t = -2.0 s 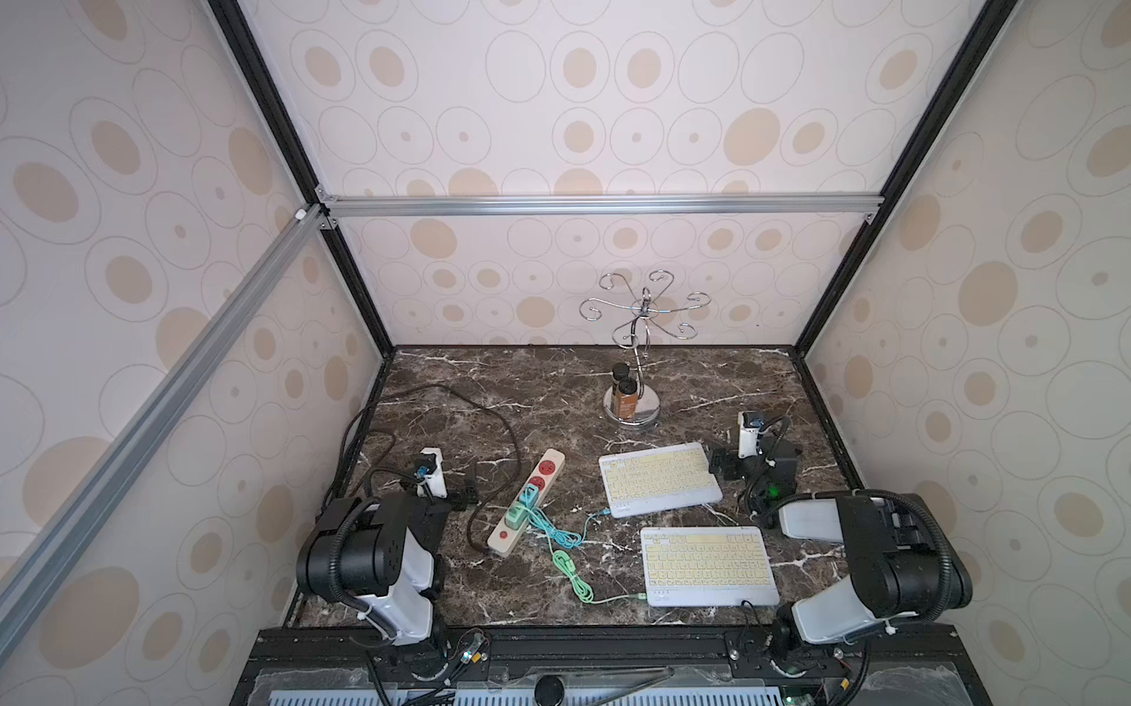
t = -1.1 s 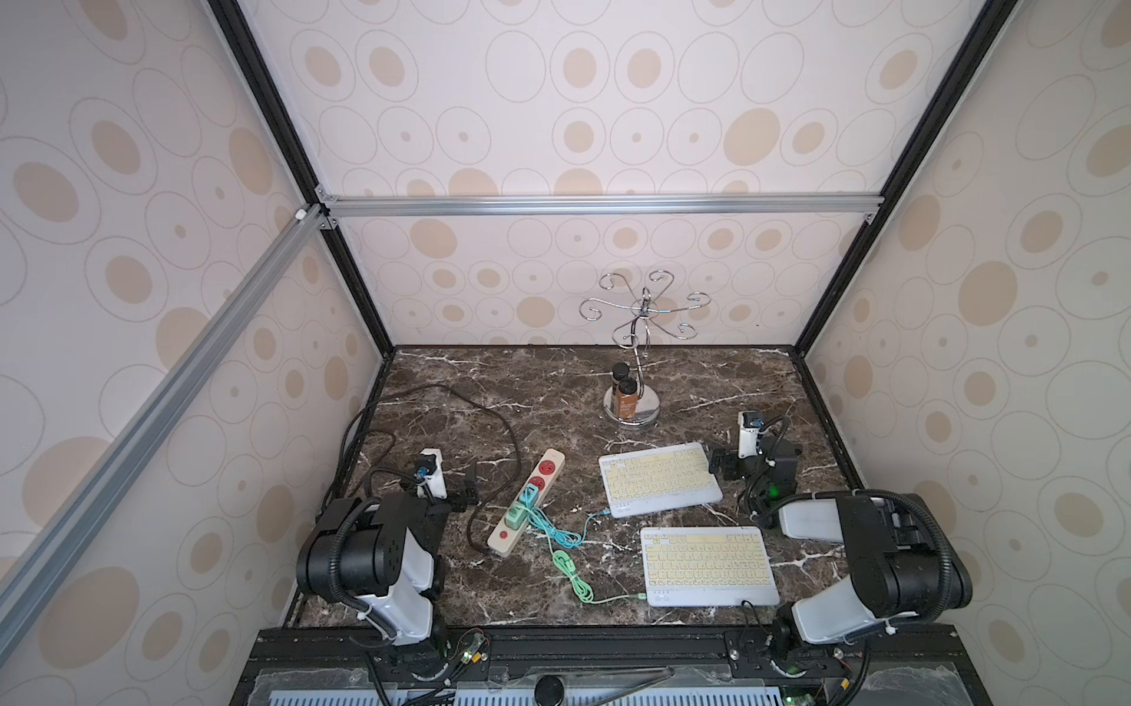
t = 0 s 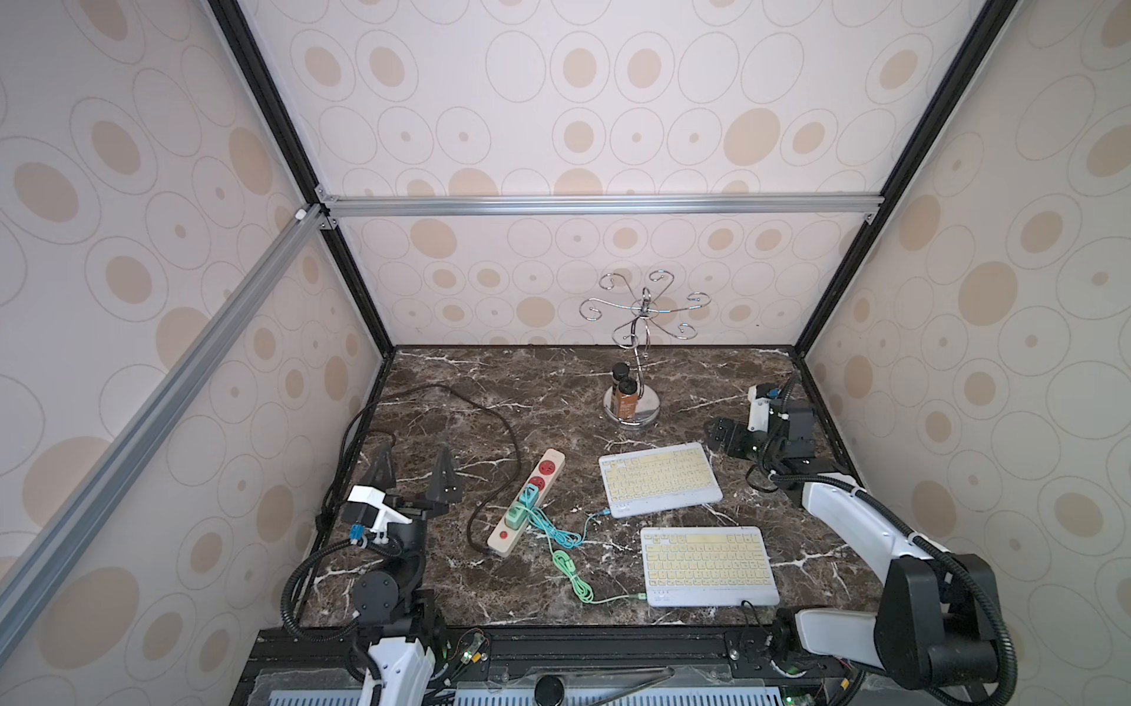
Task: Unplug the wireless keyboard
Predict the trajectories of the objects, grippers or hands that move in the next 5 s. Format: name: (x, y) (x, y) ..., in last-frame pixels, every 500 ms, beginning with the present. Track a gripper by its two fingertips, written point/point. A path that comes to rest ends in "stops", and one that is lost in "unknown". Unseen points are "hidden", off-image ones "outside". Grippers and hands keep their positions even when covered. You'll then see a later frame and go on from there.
left gripper: (387, 443)/(445, 443) (429, 445)/(468, 445) (503, 461)/(514, 478) (582, 522)/(587, 536) (619, 556)/(620, 570) (625, 575)/(622, 591) (633, 585)/(628, 602) (637, 590)/(634, 605) (640, 590)/(636, 604) stops
right gripper: (709, 424)/(705, 441) (737, 432)/(733, 454) (729, 456)/(725, 476) (732, 461)/(725, 484) (732, 462)/(725, 485) (732, 462)/(725, 485) (732, 462)/(725, 485) (732, 462)/(724, 485) (735, 459)/(723, 482) (747, 468)/(727, 489) (752, 472)/(727, 485)

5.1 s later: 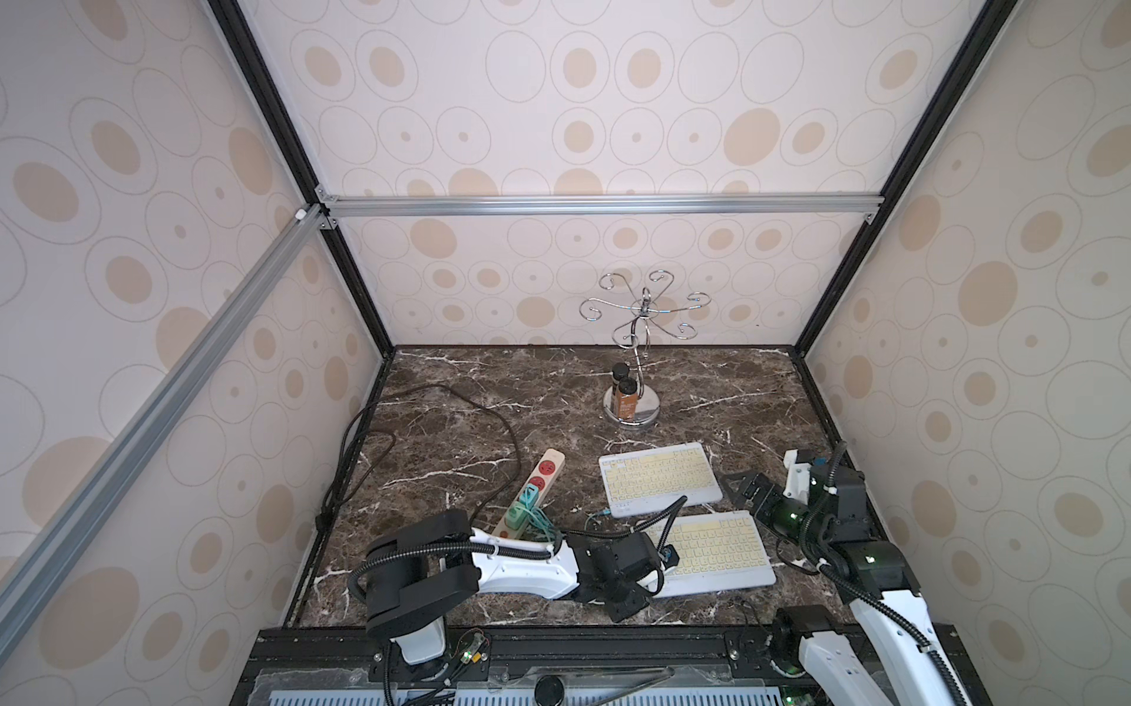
white keyboard with yellow keys: (705, 554) (705, 544) (705, 542) (698, 544) (700, 544) (703, 544) (709, 541) (713, 534) (710, 527) (702, 515) (693, 505)
left gripper: (645, 586)/(643, 598) (643, 570)/(642, 582) (648, 570)/(646, 583) (642, 572)/(640, 584) (645, 572)/(643, 584) (647, 572)/(645, 584) (648, 566)/(646, 578) (648, 553)/(646, 566) stops
right gripper: (753, 473)/(726, 484) (756, 494)/(723, 505) (715, 517)/(683, 533) (703, 520)/(673, 536) (705, 517)/(675, 531) (710, 519)/(680, 531) (704, 526)/(675, 543) (687, 531)/(660, 549) (686, 526)/(661, 542) (686, 522)/(665, 541) (695, 519)/(673, 537)

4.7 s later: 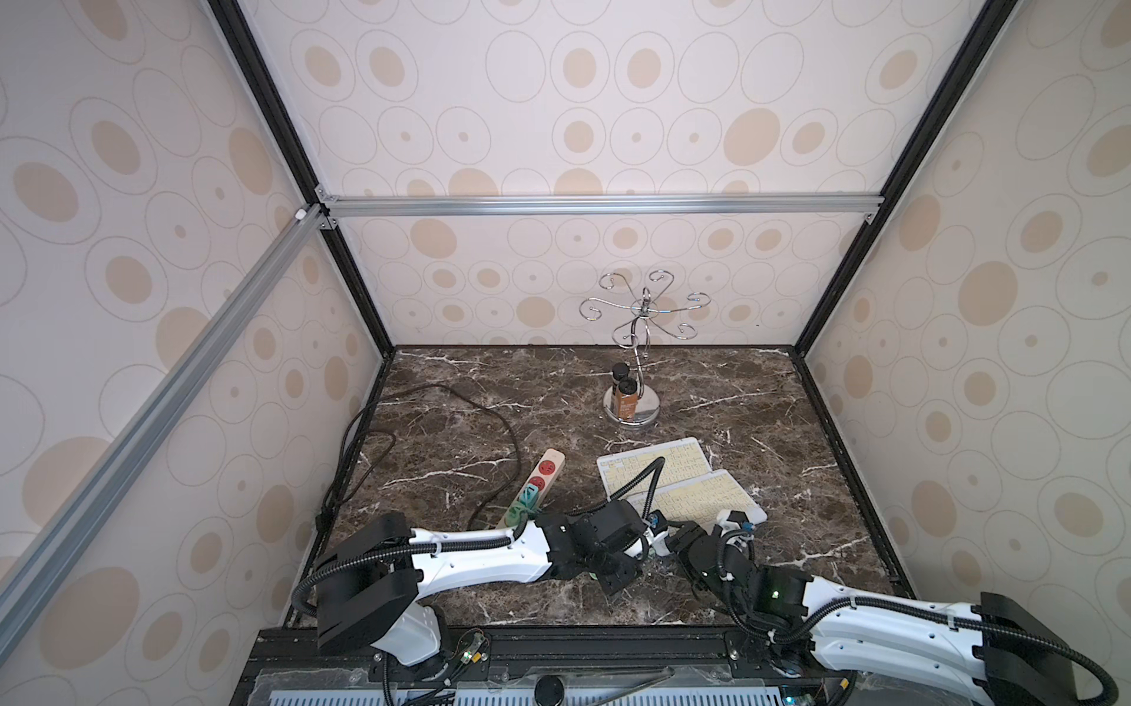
white keyboard with yellow keys: (700, 510) (689, 503) (691, 497) (698, 476) (699, 447) (708, 449) (717, 451) (722, 456) (719, 464) (718, 470) (728, 478)
left gripper: (645, 554)/(643, 567) (647, 557)/(646, 570) (643, 560)/(645, 572) (643, 563)/(651, 573) (652, 565)/(664, 574) (665, 552)/(675, 560) (677, 540)/(686, 547) (685, 532)/(692, 539) (683, 535)/(690, 542) stops
right gripper: (687, 522)/(668, 540) (698, 518)/(675, 535) (704, 518)/(680, 526) (707, 511)/(682, 508) (711, 495)/(685, 487) (718, 500)/(692, 489) (724, 505)/(700, 491) (727, 510)/(704, 495) (725, 514)/(702, 500) (725, 516)/(703, 502) (731, 521)/(711, 508)

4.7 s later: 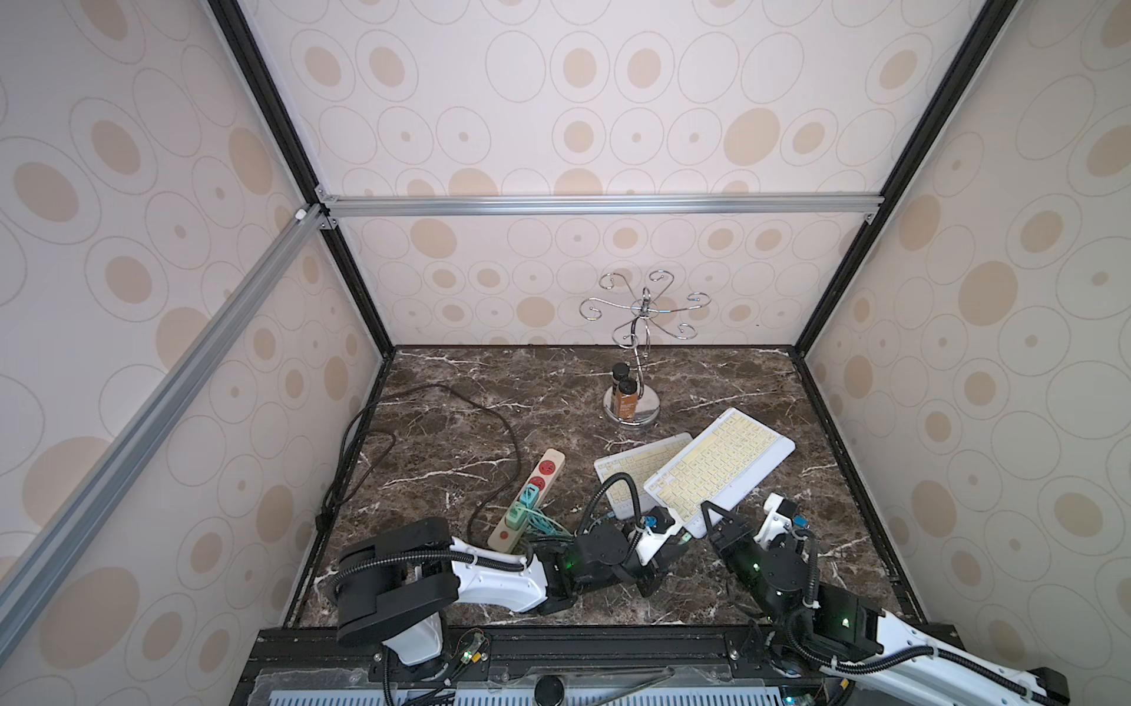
white keyboard with yellow keys: (718, 471) (737, 484) (756, 498) (742, 514) (716, 508) stops
light green charging cable: hidden hidden (597, 563) (590, 567) (587, 568) (585, 570) (583, 570) (583, 570) (583, 570) (583, 570) (574, 562)
left gripper: (682, 538)/(689, 545) (681, 546)/(689, 555) (680, 554)/(689, 565) (670, 551)/(677, 561) (664, 552)/(673, 563) (659, 556)/(668, 567) (650, 560)/(658, 574) (645, 565)/(652, 580) (627, 563)/(633, 579) (585, 549)/(590, 566) (548, 527)/(551, 549)
right gripper: (725, 517)/(703, 503) (737, 525)/(718, 512) (749, 533)/(732, 521) (735, 542)/(718, 531) (712, 531)/(693, 524) (710, 533)/(691, 535) (711, 537)/(690, 538) (721, 537)/(698, 533) (711, 533)/(692, 526) (665, 534)/(653, 536) (611, 536)/(600, 542)

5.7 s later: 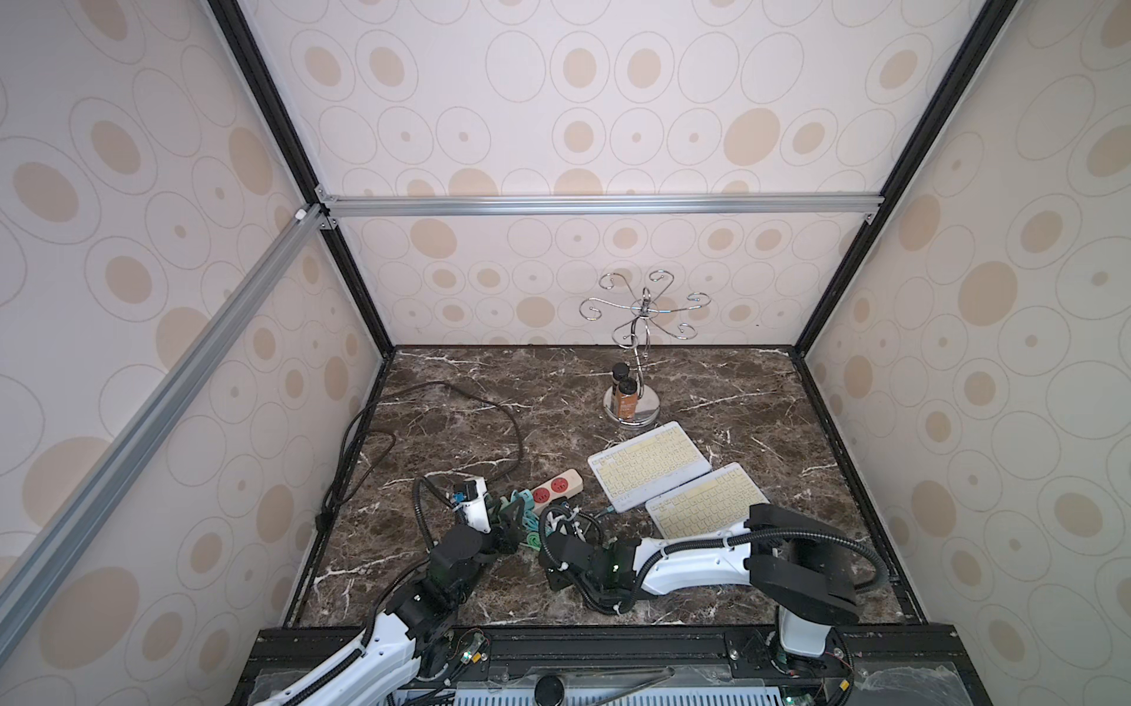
left gripper: (516, 507)/(518, 538) (505, 502)/(511, 529) (488, 496)/(498, 518) (477, 494)/(486, 515) (490, 499)/(497, 520) (492, 498)/(501, 519) (471, 494)/(485, 516) (459, 494)/(475, 517) (478, 509)/(490, 529) (484, 511)/(495, 529) (493, 516)/(503, 534)
right gripper: (553, 515)/(541, 526) (558, 509)/(544, 518) (561, 499)/(547, 509) (557, 486)/(545, 497) (560, 484)/(548, 496) (567, 497)/(556, 510) (565, 517)/(553, 529) (560, 534)/(547, 544) (545, 537)/(531, 546) stops

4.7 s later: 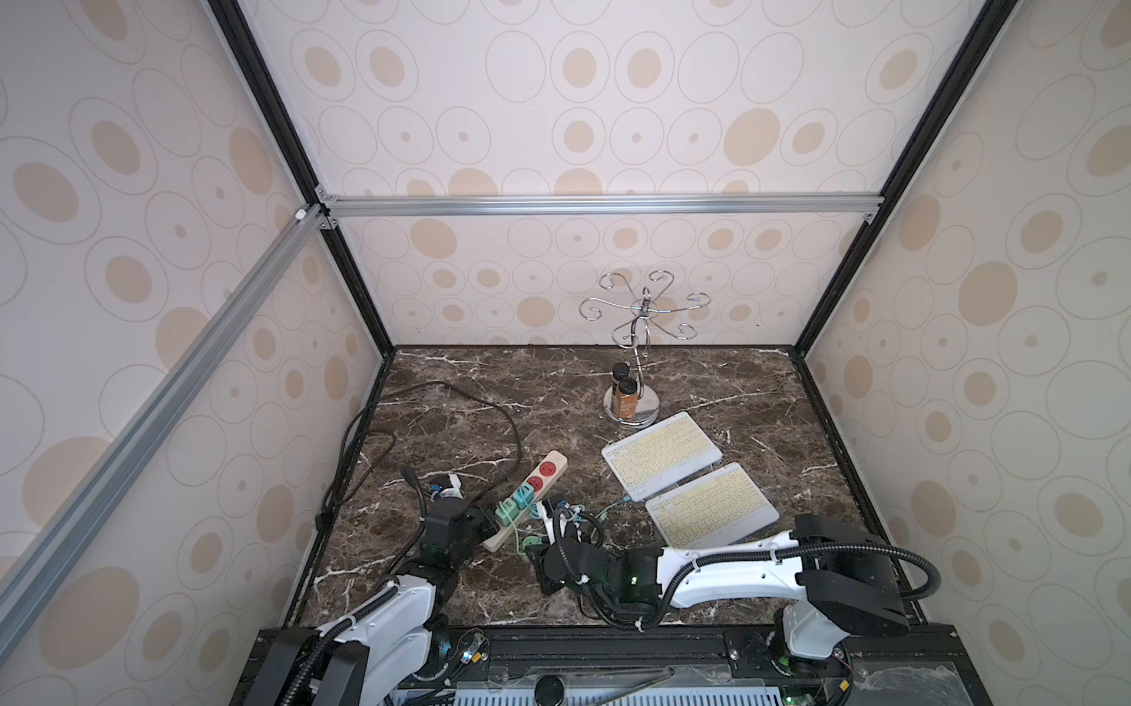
beige power strip with red sockets: (525, 499) (532, 502) (555, 508) (560, 507) (551, 501) (536, 494) stops
light green charging cable: (541, 547) (546, 546) hidden hidden hidden hidden (561, 553) (570, 556) stops
teal charging cable: (562, 515) (570, 518) (584, 522) (586, 524) (581, 524) hidden hidden hidden hidden hidden hidden
left gripper: (488, 512)/(498, 529) (497, 520)/(506, 539) (514, 524)/(522, 544) (510, 523)/(518, 542) (498, 520)/(506, 538) stops
right gripper: (544, 542)/(530, 551) (536, 535)/(521, 543) (544, 529)/(530, 537) (544, 521)/(530, 528) (536, 512)/(522, 519) (533, 507)/(518, 514) (527, 505)/(511, 513) (504, 501)/(491, 515) (491, 495)/(479, 509) (487, 496)/(474, 510) (495, 505)/(482, 520)

